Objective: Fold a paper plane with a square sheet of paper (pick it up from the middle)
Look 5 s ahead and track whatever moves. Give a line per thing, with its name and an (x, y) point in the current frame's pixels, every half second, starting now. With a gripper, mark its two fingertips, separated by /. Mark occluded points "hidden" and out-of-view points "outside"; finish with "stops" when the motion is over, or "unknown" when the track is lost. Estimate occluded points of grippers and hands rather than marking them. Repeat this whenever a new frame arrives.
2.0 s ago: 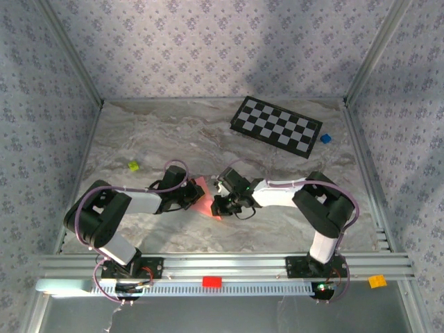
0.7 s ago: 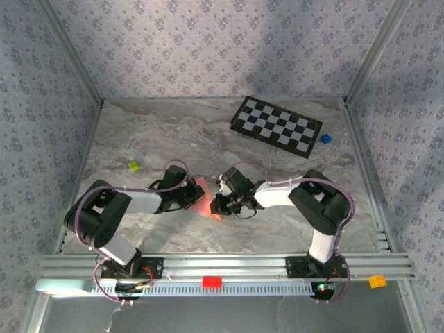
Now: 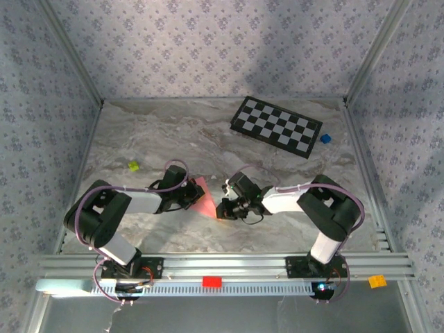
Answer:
robot's left gripper: (204, 194)/(204, 194) (203, 194)/(203, 194) (203, 194)/(203, 194) (202, 192)/(203, 192) (205, 196)/(205, 196) (204, 200)/(204, 200) (199, 195)/(199, 195) (192, 187)/(192, 187) (187, 180)/(187, 180) (183, 175)/(183, 175) (202, 189)/(202, 189)
robot's right gripper: (217, 216)/(217, 217) (210, 208)/(211, 208) stops

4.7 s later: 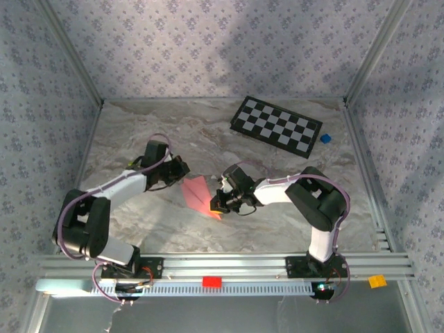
robot's left gripper: (189, 171)/(189, 171) (202, 195)/(202, 195) stops
robot's right gripper: (211, 210)/(211, 210) (211, 210)/(211, 210) (206, 203)/(206, 203) (207, 205)/(207, 205) (213, 210)/(213, 210) (216, 212)/(217, 212) (219, 215)/(219, 215) (213, 212)/(213, 212) (214, 210)/(214, 210) (218, 215)/(218, 215) (210, 207)/(210, 207)

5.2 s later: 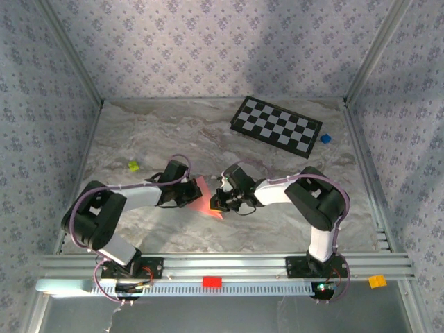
pink folded paper: (200, 196) (200, 196) (200, 196) (200, 196) (199, 196) (199, 196) (202, 197) (210, 202) stops
robot's left gripper: (201, 195)/(201, 195) (205, 197)/(205, 197) (203, 199)/(203, 199) (207, 199)/(207, 199) (195, 189)/(195, 189) (181, 179)/(181, 178) (192, 179)/(194, 178) (211, 202)/(212, 202) stops
robot's right gripper: (210, 208)/(210, 208) (210, 208)/(210, 208) (210, 208)/(210, 208) (210, 208)/(210, 208) (210, 208)/(210, 208) (210, 208)/(210, 208) (213, 209)/(213, 209) (220, 214)/(220, 214) (227, 213)/(232, 215) (228, 217)/(234, 220) (229, 220)/(235, 223)

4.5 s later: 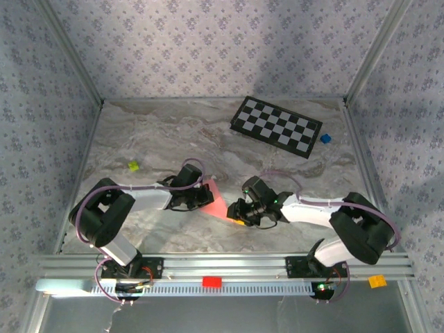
pink folded paper: (210, 200) (210, 200) (210, 200) (210, 200) (211, 200) (211, 200) (231, 179) (243, 166) (227, 191) (223, 197) (223, 197)
robot's left gripper: (212, 200)/(212, 200) (212, 200)/(212, 200) (212, 200)/(212, 200) (212, 200)/(212, 200) (212, 200)/(212, 200) (212, 200)/(212, 200) (205, 183)/(212, 180) (180, 191)/(189, 186) (159, 193)/(168, 185) (163, 197)/(171, 190) (185, 197)/(190, 193)
robot's right gripper: (228, 217)/(234, 220) (229, 220)/(235, 223) (224, 215)/(229, 218) (225, 210)/(229, 213) (223, 210)/(227, 212) (225, 212)/(225, 212) (231, 208)/(231, 208) (264, 181)/(264, 181) (236, 204)/(236, 204) (233, 200)/(237, 200) (229, 207)/(229, 207)

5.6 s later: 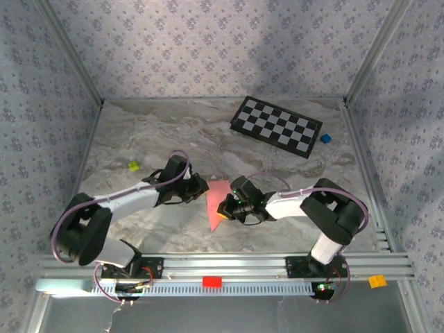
pink folded paper: (219, 201) (219, 201) (219, 201) (219, 201) (219, 201) (219, 201) (218, 201) (217, 201) (217, 200) (222, 196) (225, 194)
robot's left gripper: (207, 190)/(208, 189) (212, 194)/(212, 194) (211, 197)/(211, 197) (211, 197)/(211, 197) (211, 197)/(211, 197) (211, 196)/(211, 196) (211, 196)/(211, 196) (210, 196)/(210, 196) (206, 193)/(212, 190) (210, 206)/(219, 208) (216, 206)/(225, 211)
robot's right gripper: (218, 212)/(218, 212) (229, 197)/(232, 199) (230, 203)/(236, 206) (228, 201)/(233, 204) (224, 191)/(229, 195) (223, 193)/(228, 196) (224, 192)/(228, 194) (223, 192)/(225, 193) (226, 194)/(226, 194) (233, 190)/(233, 190) (231, 188)/(231, 188)

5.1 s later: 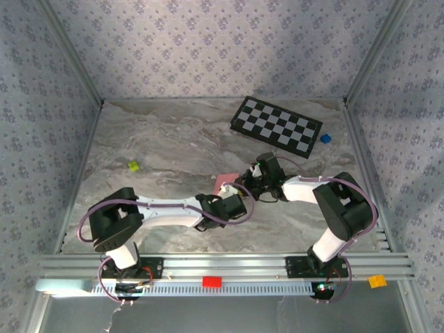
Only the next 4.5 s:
robot's left gripper: (214, 205)/(222, 210) (213, 208)/(218, 211) (215, 209)/(216, 210) (217, 212)/(217, 212) (221, 212)/(221, 212) (225, 211)/(225, 211) (229, 211)/(229, 211) stops
robot's right gripper: (231, 188)/(231, 188) (231, 188)/(231, 188) (231, 188)/(231, 188) (235, 186)/(238, 189) (244, 183)/(249, 187) (238, 190)/(240, 191) (233, 195)/(234, 196) (233, 191)/(233, 191) stops

